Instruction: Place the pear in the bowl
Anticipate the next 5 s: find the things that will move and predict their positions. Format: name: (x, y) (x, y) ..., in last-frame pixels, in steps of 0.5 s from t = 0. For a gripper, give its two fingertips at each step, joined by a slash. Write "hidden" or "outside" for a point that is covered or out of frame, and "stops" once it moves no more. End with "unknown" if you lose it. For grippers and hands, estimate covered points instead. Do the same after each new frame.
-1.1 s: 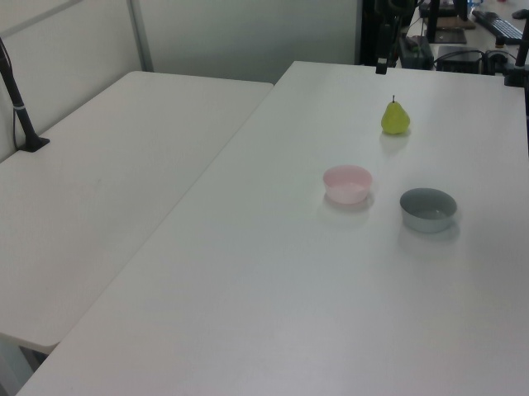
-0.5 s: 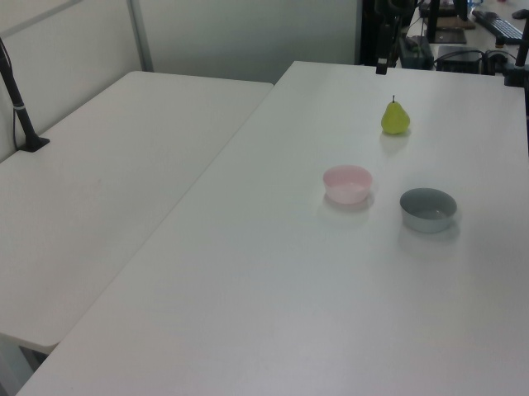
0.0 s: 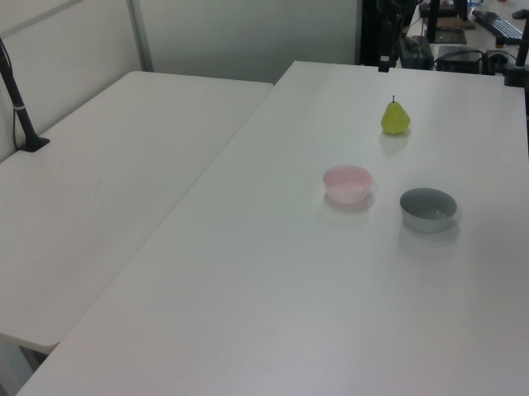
green pear: (395, 119) (395, 119) (395, 119) (395, 119) (395, 119) (395, 119) (395, 119) (395, 118) (397, 110) (404, 82) (406, 59)
gripper: (390, 58)/(384, 71) (396, 51)/(390, 65) (406, 32)/(412, 48) (415, 25)/(425, 40) (411, 60)/(419, 74) (398, 88)/(405, 102) (393, 102)/(400, 116) (392, 114)/(396, 124) (394, 106)/(398, 116) (401, 79)/(405, 87) (407, 57)/(410, 64)

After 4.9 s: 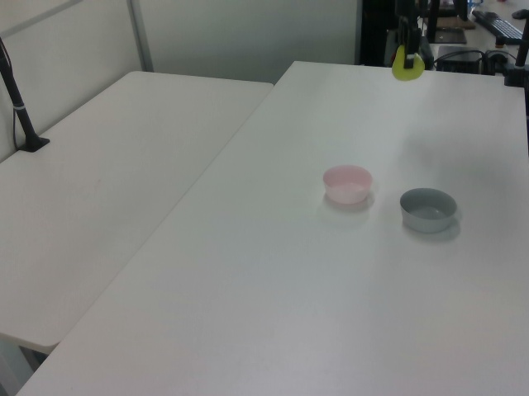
green pear: (407, 64) (402, 46) (384, 55) (362, 100) (352, 148) (349, 169) (346, 177) stops
gripper: (405, 61)/(409, 68) (400, 43)/(403, 50) (384, 51)/(383, 58) (361, 95)/(357, 104) (352, 143)/(348, 154) (349, 162)/(345, 174) (345, 174)/(341, 187) (347, 164)/(340, 183) (350, 139)/(343, 157) (378, 80)/(367, 95) (408, 48)/(395, 60)

